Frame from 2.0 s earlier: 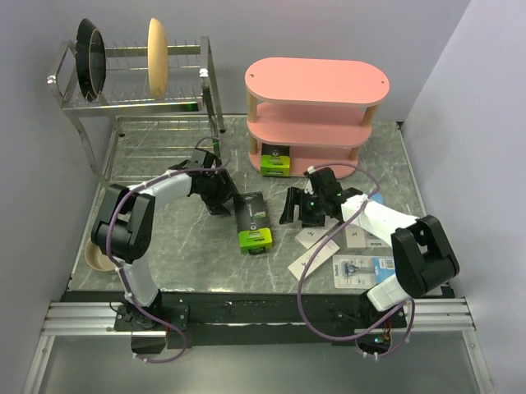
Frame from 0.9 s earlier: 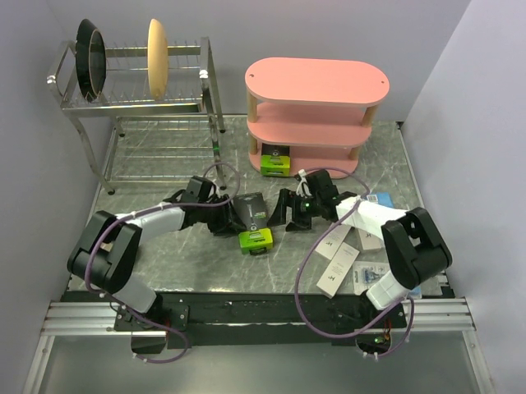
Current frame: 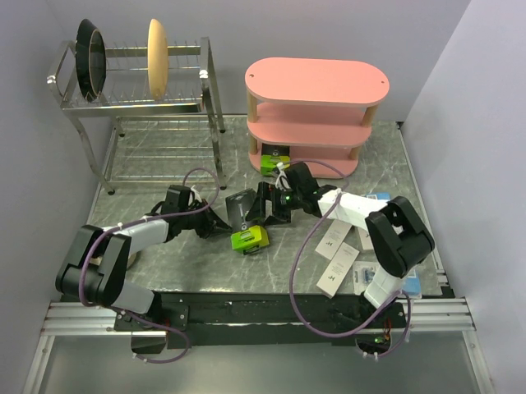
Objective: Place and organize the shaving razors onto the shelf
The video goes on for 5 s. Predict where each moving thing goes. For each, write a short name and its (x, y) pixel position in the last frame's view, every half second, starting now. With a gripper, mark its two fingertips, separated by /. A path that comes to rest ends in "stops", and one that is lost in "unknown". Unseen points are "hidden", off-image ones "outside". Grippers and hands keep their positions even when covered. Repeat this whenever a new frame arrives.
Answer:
black and green razor box: (247, 221) (248, 222) (248, 222) (254, 220) (279, 211) (307, 192) (324, 174) (333, 161) (337, 163) stops
robot's left gripper: (231, 230)/(231, 230) (232, 230)/(232, 230) (232, 231)/(232, 231) (227, 232)/(232, 227) (217, 229)/(226, 225) (242, 226)/(250, 225) (254, 231)/(261, 233) (264, 233)/(271, 236) (272, 233)/(279, 237) (273, 234)/(279, 237) (268, 229)/(276, 233)
robot's right gripper: (246, 219)/(263, 223) (248, 227)/(266, 233) (250, 234)/(267, 243) (250, 234)/(258, 240) (287, 219)/(294, 226) (310, 205)/(316, 213) (324, 186)/(329, 194) (335, 170)/(340, 181) (343, 170)/(350, 185) (353, 167)/(365, 181) (349, 189)/(349, 189)

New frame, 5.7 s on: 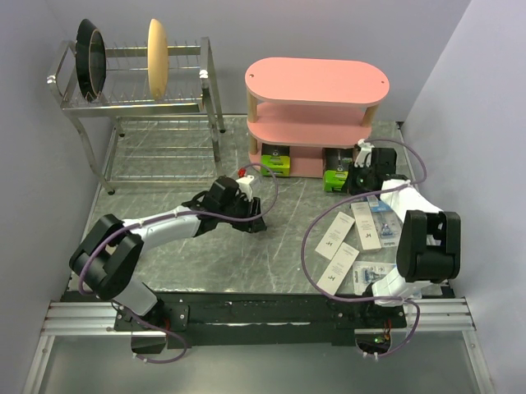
black and green razor box: (338, 164) (337, 159) (336, 155) stops
white razor box: (334, 236) (334, 236) (334, 236) (334, 236) (334, 236) (334, 236) (334, 236) (334, 236) (334, 236) (332, 229) (328, 217)
robot's left gripper: (257, 225)/(266, 228) (256, 228)/(265, 230) (256, 228)/(265, 230) (256, 227)/(266, 230) (256, 227)/(266, 230) (256, 227)/(266, 230) (255, 226)/(267, 230) (286, 218)/(301, 232) (307, 225)/(323, 240) (312, 238)/(330, 256) (298, 220)/(315, 232)
robot's right gripper: (343, 189)/(343, 189) (344, 180)/(344, 180) (343, 175)/(343, 175) (335, 176)/(335, 176) (331, 176)/(331, 176) (333, 174)/(333, 174) (334, 171)/(336, 170) (342, 207)/(366, 204) (372, 197)/(397, 206) (365, 199)/(388, 209) (364, 209)/(385, 220)

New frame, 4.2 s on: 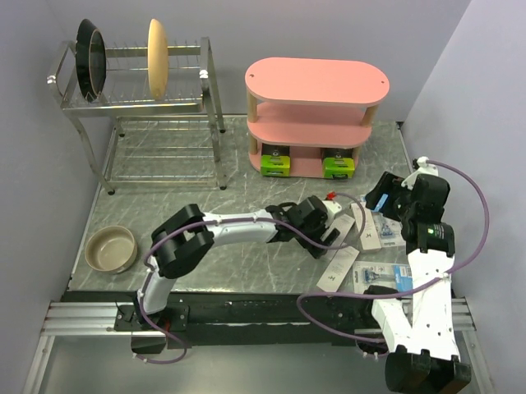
white razor box: (334, 236) (331, 225) (328, 215) (329, 212) (332, 210) (334, 208) (335, 208) (335, 208) (335, 208) (325, 195) (302, 171)
robot's left gripper: (309, 235)/(325, 252) (309, 237)/(327, 252) (292, 216)/(311, 230) (297, 216)/(313, 235) (298, 217)/(310, 237) (307, 211)/(316, 231) (298, 203)/(308, 225) (308, 202)/(315, 225) (314, 208)/(320, 222) (295, 211)/(304, 223) (276, 182)/(289, 193)
robot's right gripper: (368, 196)/(392, 205) (369, 203)/(391, 214) (364, 208)/(384, 220) (364, 208)/(384, 220) (362, 208)/(383, 220) (361, 210)/(381, 222) (360, 211)/(380, 221) (359, 210)/(379, 221) (359, 210)/(379, 221) (360, 209)/(380, 220) (361, 205)/(380, 217)

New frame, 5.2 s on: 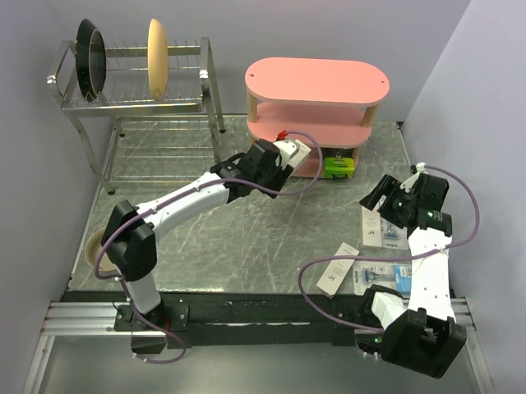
white razor box: (290, 160) (289, 159) (286, 134) (286, 98) (286, 54) (280, 46) (278, 71) stops
white razor box: (338, 269) (338, 269) (338, 269) (338, 269) (338, 269) (338, 269) (338, 269) (338, 269) (338, 269) (338, 269) (334, 256)
robot's left gripper: (266, 176)/(279, 186) (265, 175)/(279, 185) (259, 151)/(274, 162) (262, 96)/(282, 104) (270, 83)/(289, 88) (265, 79)/(286, 83) (264, 74)/(296, 81) (240, 92)/(275, 111) (290, 238)/(308, 262) (323, 259)/(341, 282) (325, 266)/(343, 284)
robot's right gripper: (362, 201)/(382, 213) (363, 200)/(383, 212) (363, 202)/(382, 214) (362, 204)/(381, 216) (363, 204)/(382, 216) (363, 206)/(382, 219) (364, 206)/(382, 219) (365, 200)/(384, 212) (384, 183)/(407, 195) (392, 186)/(415, 203) (389, 190)/(411, 206)

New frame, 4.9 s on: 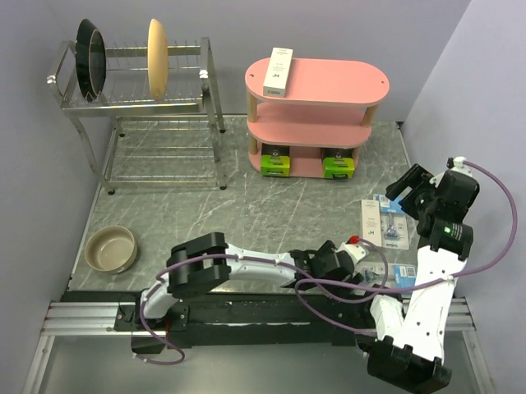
white razor box: (338, 269) (323, 217) (321, 215) (320, 214) (320, 214) (318, 214) (319, 181) (321, 138) (319, 93) (319, 80) (320, 66)
robot's left gripper: (326, 267)/(345, 289) (310, 229)/(326, 235) (294, 221)/(321, 228) (238, 203)/(264, 204) (220, 186)/(245, 182) (215, 186)/(240, 180) (212, 185)/(236, 178) (211, 180)/(235, 173) (212, 176)/(236, 169) (211, 182)/(235, 176) (213, 182)/(236, 175)
robot's right gripper: (390, 187)/(412, 204) (381, 202)/(401, 217) (353, 217)/(373, 228) (317, 228)/(339, 230) (313, 230)/(335, 230) (314, 230)/(332, 229) (313, 231)/(329, 229) (320, 200)/(337, 195) (310, 116)/(330, 113) (312, 95)/(332, 94) (313, 84)/(332, 84)

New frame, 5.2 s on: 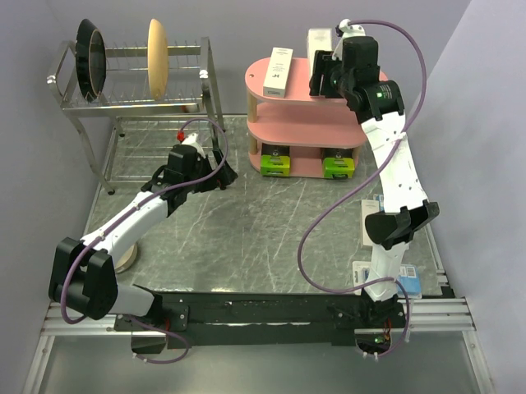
white razor box: (320, 62) (318, 70) stops
white razor box: (372, 223) (372, 223) (372, 223) (372, 223) (372, 223) (374, 213) (383, 170) (390, 104) (374, 77) (364, 70) (357, 78)
robot's left gripper: (213, 182)/(236, 175) (216, 181)/(239, 175) (236, 200)/(259, 199) (240, 207)/(263, 206) (241, 208)/(264, 207) (242, 205)/(265, 204) (248, 195)/(271, 194) (255, 195)/(278, 195) (251, 199)/(275, 200) stops
robot's right gripper: (311, 84)/(334, 84) (318, 85)/(344, 86) (391, 180)/(420, 183) (369, 227)/(397, 224) (360, 237)/(385, 234) (364, 243)/(381, 240) (374, 208)/(393, 205) (385, 134)/(407, 131) (356, 103)/(376, 100) (351, 94)/(370, 93) (349, 79)/(378, 79)

